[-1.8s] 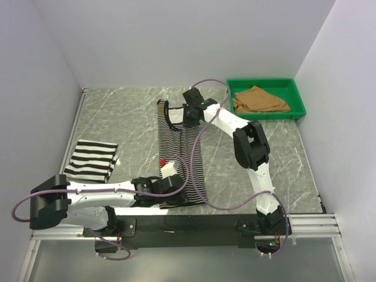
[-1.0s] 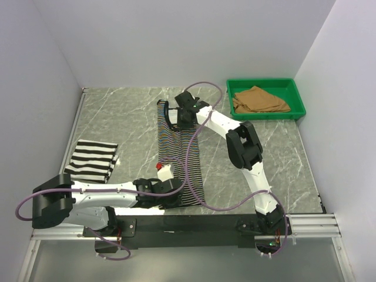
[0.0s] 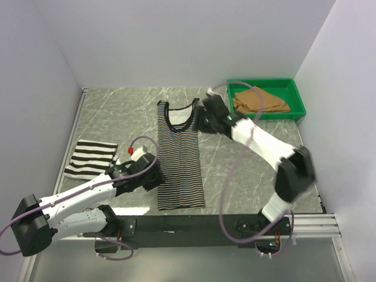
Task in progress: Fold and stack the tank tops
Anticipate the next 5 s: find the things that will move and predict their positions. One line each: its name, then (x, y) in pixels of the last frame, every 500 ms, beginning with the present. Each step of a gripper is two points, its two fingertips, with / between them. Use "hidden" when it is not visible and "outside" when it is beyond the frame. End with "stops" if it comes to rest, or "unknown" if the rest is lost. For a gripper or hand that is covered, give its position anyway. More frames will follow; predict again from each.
thin-striped tank top: (180, 156) (180, 156) (180, 156) (180, 156) (180, 156) (180, 157) (175, 165) (173, 149) (173, 142) stops
robot's left gripper: (159, 184)/(167, 179) (154, 204)/(163, 199) (158, 211)/(165, 207) (155, 209)/(162, 206) (155, 207)/(161, 204) (162, 205)/(162, 205) (162, 214)/(162, 214) (157, 172)/(157, 172) (159, 142)/(159, 142) (153, 133)/(158, 129) (164, 148)/(165, 147)
robot's right gripper: (192, 129)/(202, 130) (201, 189)/(211, 190) (197, 202)/(206, 203) (200, 204)/(205, 205) (200, 204)/(205, 205) (202, 206)/(202, 206) (198, 209)/(198, 209) (192, 173)/(192, 173) (186, 143)/(186, 143) (188, 132)/(197, 134) (181, 140)/(189, 140)

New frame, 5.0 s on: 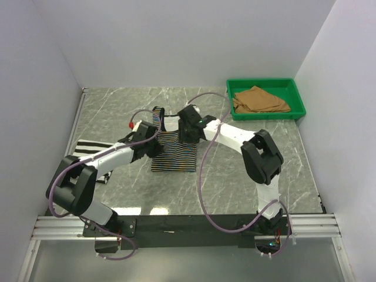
thin-striped tank top: (174, 142) (179, 153) (183, 167) stops
robot's left gripper: (164, 150)/(164, 150) (170, 174)/(170, 174) (164, 186)/(167, 185) (167, 175)/(169, 174) (168, 175)/(170, 174) (170, 175)/(171, 174) (168, 171)/(170, 170) (153, 171)/(163, 165) (148, 196)/(159, 190) (152, 198)/(160, 194) (156, 197)/(161, 195)
robot's right gripper: (180, 142)/(188, 142) (184, 168)/(192, 167) (188, 172)/(197, 171) (203, 134)/(211, 136) (202, 129)/(204, 129) (201, 133)/(201, 133) (197, 128)/(197, 128) (205, 118)/(209, 119) (202, 193)/(208, 194) (198, 202)/(204, 204) (196, 201)/(202, 204)

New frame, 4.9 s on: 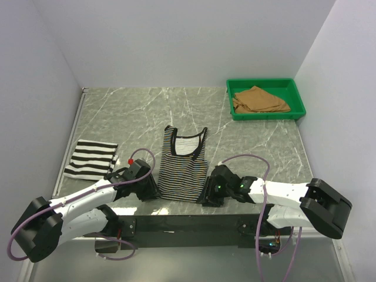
thin-striped tank top: (183, 167) (183, 167) (181, 164) (180, 144) (180, 149) (181, 164) (179, 153) (178, 148) (178, 148) (179, 147) (180, 145)
robot's left gripper: (156, 197)/(161, 195) (161, 197)/(161, 197) (163, 193)/(163, 193) (159, 151)/(159, 151) (161, 175)/(161, 175) (162, 191)/(162, 191) (162, 136)/(162, 136) (155, 127)/(162, 120) (147, 149)/(158, 139) (149, 155)/(161, 146) (156, 153)/(167, 145)
robot's right gripper: (197, 202)/(202, 204) (200, 200)/(200, 200) (197, 194)/(197, 194) (199, 158)/(199, 158) (199, 177)/(199, 177) (198, 188)/(198, 188) (195, 143)/(195, 143) (202, 131)/(208, 134) (188, 148)/(194, 149) (196, 151)/(197, 151) (197, 147)/(198, 147)

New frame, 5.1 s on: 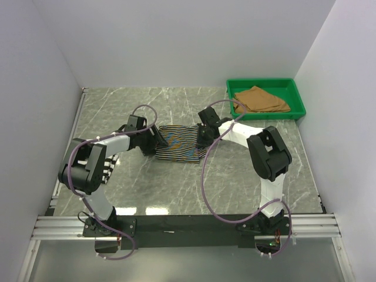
thin-striped tank top: (180, 144) (180, 143) (175, 144) (142, 147) (108, 150) (94, 153) stops
robot's left gripper: (158, 152)/(168, 145) (160, 152)/(168, 145) (163, 149)/(163, 149) (122, 147)/(122, 147) (87, 147)/(87, 147) (67, 162)/(83, 149) (116, 134)/(135, 125) (154, 134)/(171, 130) (158, 133)/(175, 130) (160, 135)/(176, 132) (162, 136)/(178, 132)
robot's right gripper: (198, 146)/(198, 146) (198, 146)/(198, 146) (195, 145)/(201, 146) (195, 138)/(201, 139) (194, 142)/(200, 142) (194, 142)/(200, 143) (212, 112)/(219, 114) (251, 86)/(259, 91) (245, 101)/(252, 105) (244, 105)/(250, 108) (245, 107)/(245, 107)

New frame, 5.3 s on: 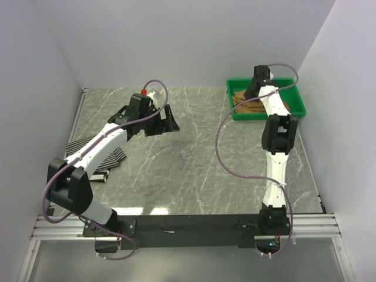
brown tank top: (257, 101) (251, 84) (203, 109) (179, 145) (178, 162) (178, 162) (175, 160) (168, 155) (168, 161) (168, 165) (168, 165)
robot's left gripper: (162, 133)/(179, 129) (162, 131)/(179, 128) (147, 123)/(162, 116) (139, 143)/(152, 134) (152, 153)/(165, 144) (162, 153)/(172, 148) (157, 150)/(157, 150) (149, 125)/(149, 125) (156, 184)/(156, 184) (157, 192)/(157, 192) (157, 188)/(157, 188)
robot's right gripper: (247, 99)/(247, 99) (254, 55)/(254, 55) (231, 24)/(231, 24) (206, 176)/(212, 176) (193, 150)/(202, 150) (194, 137)/(204, 138) (195, 145)/(195, 145) (193, 128)/(195, 128) (181, 134)/(188, 134) (174, 145)/(182, 143) (176, 150)/(181, 148)

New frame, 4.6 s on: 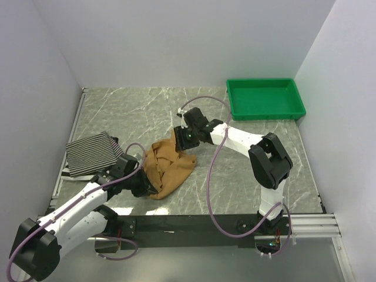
brown tank top: (168, 166) (168, 165) (166, 150) (165, 114) (171, 91) (173, 132) stops
robot's left gripper: (157, 192)/(157, 192) (157, 184)/(157, 184) (154, 174)/(154, 174) (119, 62)/(119, 62) (119, 81)/(119, 81) (129, 158)/(136, 149) (138, 168)/(143, 163) (140, 174)/(145, 170) (141, 177)/(145, 174) (143, 177)/(144, 176) (145, 162)/(145, 162)
robot's right gripper: (176, 150)/(183, 148) (175, 147)/(176, 147) (177, 137)/(177, 137) (222, 32)/(222, 32) (230, 68)/(230, 68) (219, 153)/(226, 155) stops

